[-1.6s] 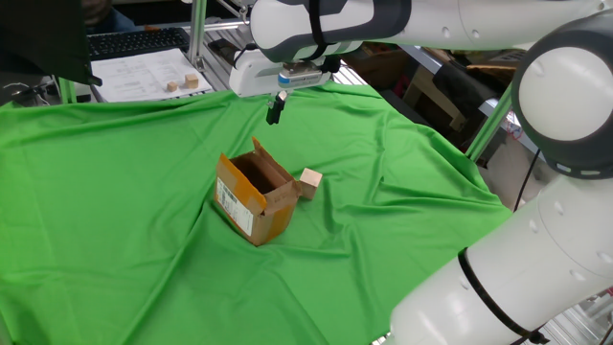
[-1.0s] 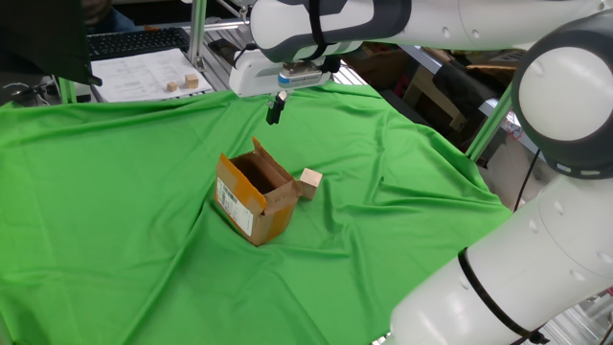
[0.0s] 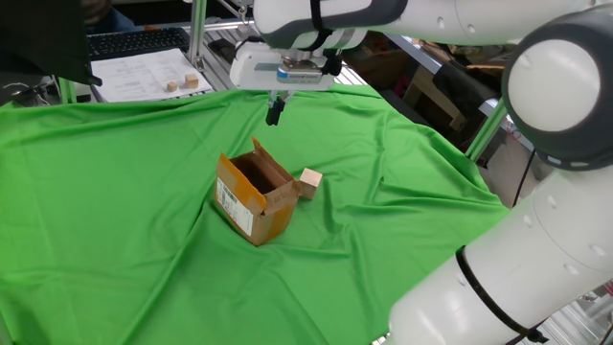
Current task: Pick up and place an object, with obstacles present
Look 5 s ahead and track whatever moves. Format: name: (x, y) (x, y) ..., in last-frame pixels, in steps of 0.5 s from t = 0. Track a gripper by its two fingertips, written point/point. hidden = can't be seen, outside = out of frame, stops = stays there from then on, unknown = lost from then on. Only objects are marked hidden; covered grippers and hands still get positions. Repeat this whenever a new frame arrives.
gripper: (271, 123)/(271, 123) (272, 122)/(272, 122) (272, 121)/(272, 121) (272, 122)/(272, 122) (273, 122)/(273, 122) (276, 124)/(276, 124) (281, 125)/(281, 125) (289, 124)/(289, 124) (303, 128)/(303, 128) (314, 134)/(314, 134) (314, 143)/(314, 143)

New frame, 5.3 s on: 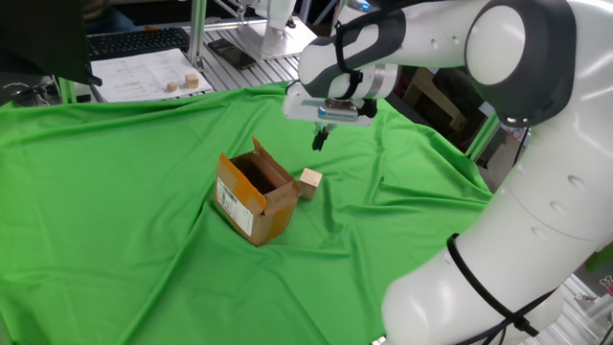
gripper: (316, 149)/(316, 149) (317, 150)/(317, 150) (317, 150)/(317, 150) (317, 150)/(317, 150) (317, 150)/(317, 150) (317, 150)/(317, 150) (333, 154)/(300, 146) (332, 159)/(300, 149) (329, 167)/(297, 157) (327, 171)/(296, 160) (325, 178)/(294, 168)

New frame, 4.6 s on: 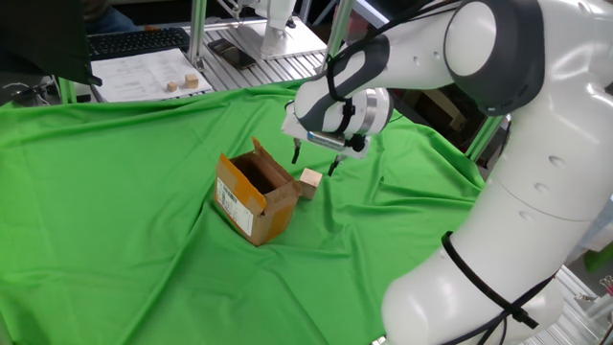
wooden cube: (309, 183) (309, 183) (309, 183) (309, 183) (309, 183) (310, 183) (310, 184) (311, 182) (315, 174) (318, 168) (316, 164)
gripper: (326, 173)/(295, 162) (324, 180)/(294, 169) (325, 183)/(295, 173) (325, 187)/(294, 176) (325, 187)/(294, 177) (325, 187)/(294, 177) (325, 187)/(294, 177) (318, 184)/(303, 179) (324, 175)/(307, 170) (326, 167)/(310, 163) (324, 164)/(307, 160)

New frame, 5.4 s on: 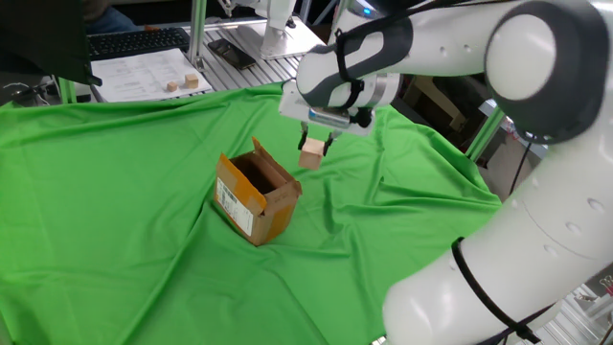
wooden cube: (311, 153) (308, 145) (306, 139) (305, 138) (305, 138) (304, 137) (301, 137) (291, 138) (278, 139) (265, 144) (252, 151)
gripper: (321, 155)/(304, 151) (317, 144)/(299, 140) (315, 139)/(296, 135) (314, 137)/(296, 134) (314, 135)/(295, 134) (313, 134)/(295, 134) (312, 134)/(295, 134) (304, 134)/(286, 134) (292, 135)/(273, 134) (278, 140)/(257, 138) (264, 147)/(243, 144)

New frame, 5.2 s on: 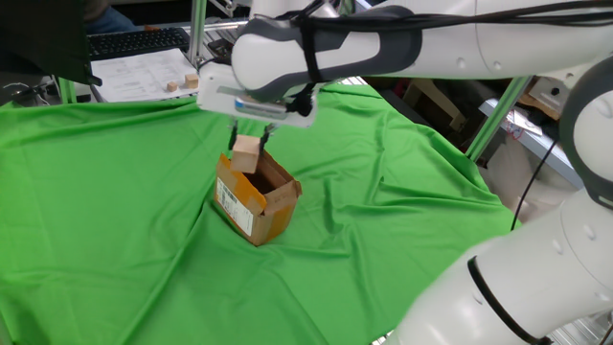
wooden cube: (246, 153) (234, 160) (229, 162) (228, 164) (228, 165) (227, 165) (225, 167) (213, 172) (201, 181) (193, 192) (191, 197)
gripper: (256, 152)/(234, 148) (248, 157)/(226, 153) (240, 162)/(218, 157) (240, 162)/(218, 157) (240, 162)/(218, 158) (240, 162)/(218, 160) (233, 164)/(211, 162) (227, 167)/(205, 164) (213, 177)/(191, 174) (204, 188)/(183, 185) (199, 195)/(178, 193)

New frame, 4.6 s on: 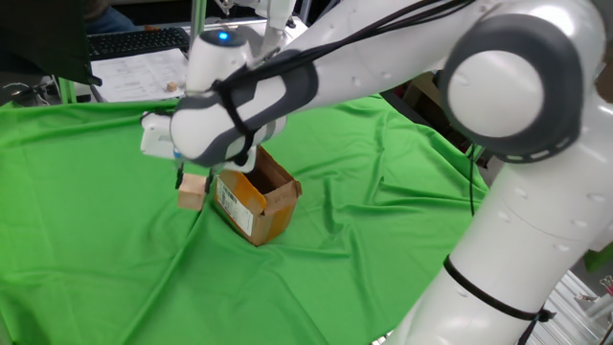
wooden cube: (193, 192) (190, 198) (188, 204) (186, 210) (185, 211) (185, 211) (187, 213) stops
gripper: (204, 189)/(182, 186) (199, 196)/(177, 193) (197, 201)/(176, 198) (196, 206)/(175, 204) (196, 208)/(175, 206) (196, 208)/(175, 206) (196, 208)/(175, 206) (196, 208)/(175, 206) (206, 209)/(165, 204) (209, 199)/(168, 195) (219, 188)/(176, 184)

